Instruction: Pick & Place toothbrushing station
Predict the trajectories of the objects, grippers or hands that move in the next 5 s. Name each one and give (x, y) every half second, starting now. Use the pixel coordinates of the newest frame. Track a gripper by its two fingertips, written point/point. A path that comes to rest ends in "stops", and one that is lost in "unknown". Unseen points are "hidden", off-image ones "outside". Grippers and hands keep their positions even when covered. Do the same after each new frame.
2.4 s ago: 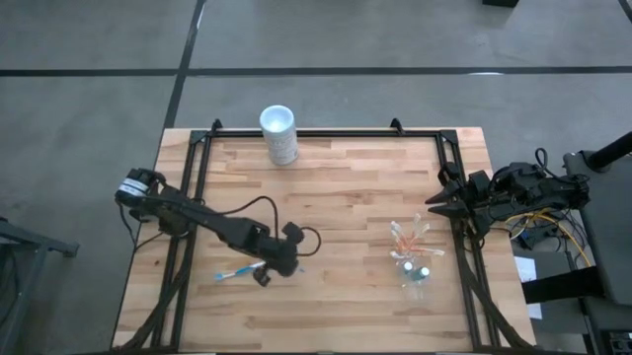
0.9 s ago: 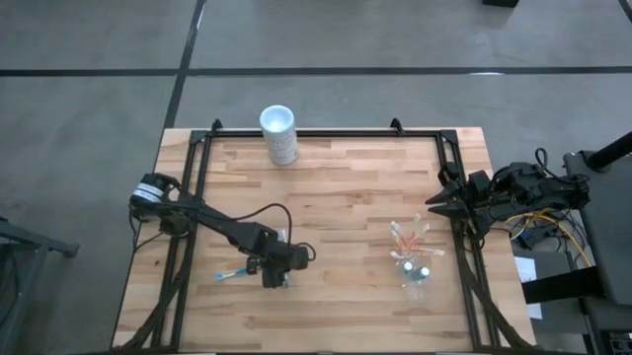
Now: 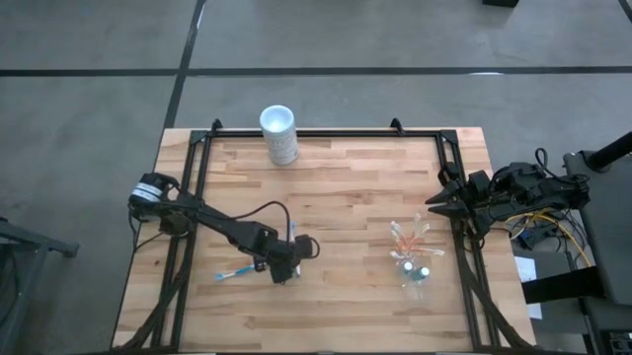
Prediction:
blue and white toothbrush: (295, 249) (295, 249) (295, 249) (295, 249) (295, 249) (295, 249) (295, 249) (295, 249) (306, 239) (319, 226) (342, 222)
robot's left gripper: (296, 259)/(292, 260) (308, 243)/(306, 246) (311, 229)/(314, 232) (308, 241)/(311, 241) (295, 264)/(302, 262) (291, 267)/(301, 264) (293, 266)/(302, 264) (294, 265)/(297, 265) (295, 262)/(296, 262) (314, 243)/(314, 243) (336, 232)/(337, 233)

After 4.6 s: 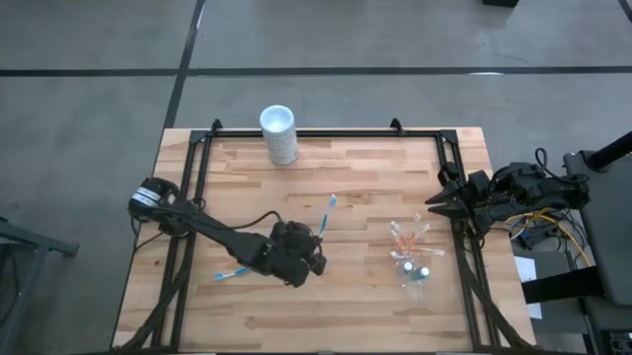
blue and white toothbrush: (324, 221) (346, 224) (360, 230) (365, 230) (366, 226) (366, 224) stops
robot's left gripper: (318, 238)/(319, 239) (341, 233)/(342, 235) (357, 242)/(358, 244) (360, 242)/(360, 244) (359, 236)/(360, 238) stops
robot's right gripper: (427, 210)/(425, 205) (427, 210)/(425, 205) (427, 210)/(425, 205) (427, 209)/(425, 204) (413, 207)/(411, 200) (406, 209)/(402, 196) (391, 210)/(387, 195) (380, 211)/(376, 195) (378, 212)/(374, 197) (376, 211)/(374, 200) (374, 208)/(373, 205)

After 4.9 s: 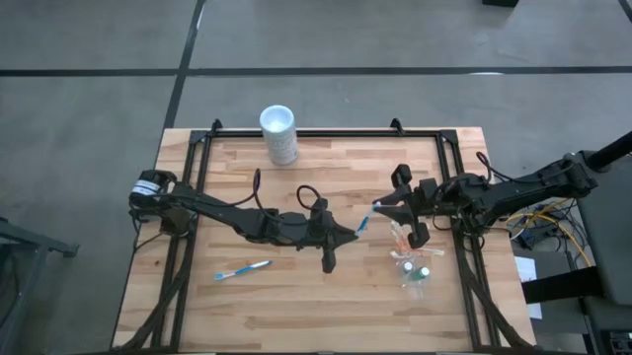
blue and white toothbrush: (366, 220) (366, 220) (366, 220) (366, 220) (365, 221) (368, 219) (392, 227) (412, 250) (425, 273) (422, 278) (420, 282)
robot's left gripper: (356, 232)/(357, 234) (356, 232)/(357, 234) (356, 230)/(357, 235) (355, 226)/(358, 238) (354, 224)/(358, 239) (352, 222)/(356, 239) (345, 216)/(349, 233) stops
robot's right gripper: (374, 208)/(373, 204) (374, 207)/(374, 206) (374, 207)/(374, 206) (374, 207)/(374, 206) (374, 207)/(374, 206) (376, 206)/(375, 204) (396, 208)/(395, 207) (419, 235)/(418, 234) (427, 261)/(426, 260) (424, 268)/(423, 266) (417, 272)/(416, 271)

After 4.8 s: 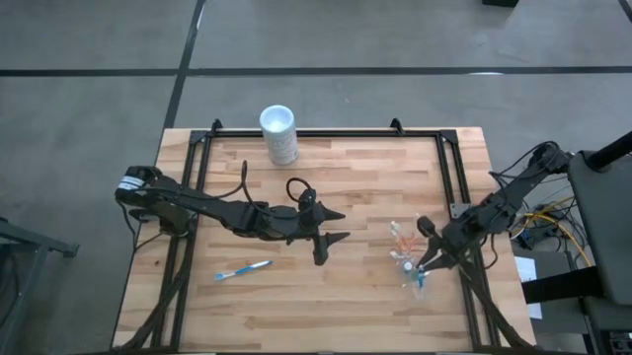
robot's right gripper: (419, 271)/(418, 270) (416, 273)/(415, 272) (413, 276)/(412, 274) (409, 272)/(408, 271) (409, 271)/(406, 266) (411, 274)/(408, 270) (411, 274)/(408, 269) (411, 274)/(405, 266) (410, 267)/(404, 259) (414, 232)/(410, 222) (425, 220)/(423, 210)

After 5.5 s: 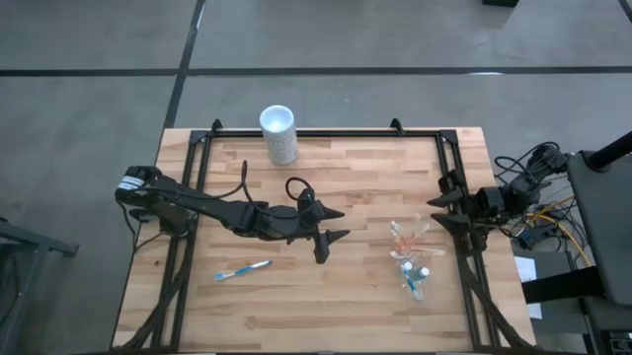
robot's left gripper: (343, 213)/(349, 229) (341, 216)/(347, 232) (294, 218)/(303, 229) (269, 232)/(279, 242) (254, 244)/(263, 256) (257, 256)/(264, 267) (259, 256)/(264, 268) (262, 256)/(266, 269) (259, 257)/(263, 269) (258, 257)/(262, 268) (259, 260)/(260, 264)

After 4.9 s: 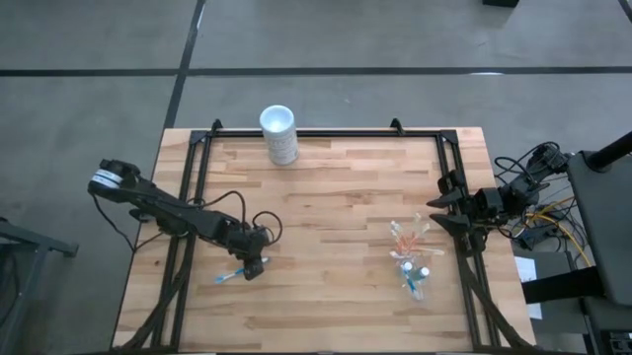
robot's left gripper: (259, 259)/(261, 265) (261, 263)/(261, 264) (261, 264)/(261, 264) (262, 266)/(262, 266) (264, 265)/(265, 270) (256, 270)/(259, 279) (256, 267)/(257, 277) (259, 259)/(259, 270) (261, 245)/(262, 256) (255, 234)/(258, 244) (239, 230)/(244, 240)

